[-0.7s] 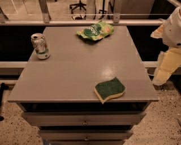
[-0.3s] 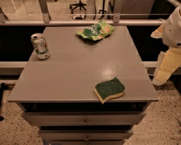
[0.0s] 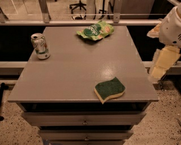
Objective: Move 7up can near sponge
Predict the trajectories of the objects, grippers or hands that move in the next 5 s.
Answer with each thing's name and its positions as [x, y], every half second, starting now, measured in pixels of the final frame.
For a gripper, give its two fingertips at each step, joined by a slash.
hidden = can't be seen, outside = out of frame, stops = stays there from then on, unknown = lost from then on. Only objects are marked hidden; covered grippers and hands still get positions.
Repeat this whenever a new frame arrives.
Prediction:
7up can: [41, 46] [41, 46] [41, 46] [41, 46] [41, 46] [41, 46] [41, 46] [41, 46] [40, 47] [38, 48] [36, 48]
robot gripper: [152, 80]/[148, 35] [120, 67]/[122, 30] [106, 61]/[110, 27] [96, 61]/[100, 28] [70, 61]/[77, 29] [47, 59]/[57, 29] [34, 58]/[45, 29] [31, 57]/[43, 30] [28, 56]/[40, 33] [26, 55]/[36, 36] [27, 51]/[32, 40]

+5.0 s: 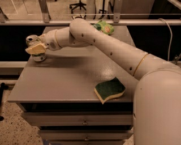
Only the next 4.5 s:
7up can: [36, 48] [51, 48] [66, 47] [84, 47] [106, 49] [114, 52] [122, 55] [127, 59] [125, 64] [123, 68]
robot gripper: [27, 51]/[32, 40] [42, 50]/[48, 39] [58, 49]/[63, 37] [76, 48]/[81, 36] [99, 50]/[104, 39] [107, 53]/[112, 41] [115, 56]/[121, 44] [119, 60]/[126, 48] [117, 66]/[125, 53] [115, 71]/[123, 57]

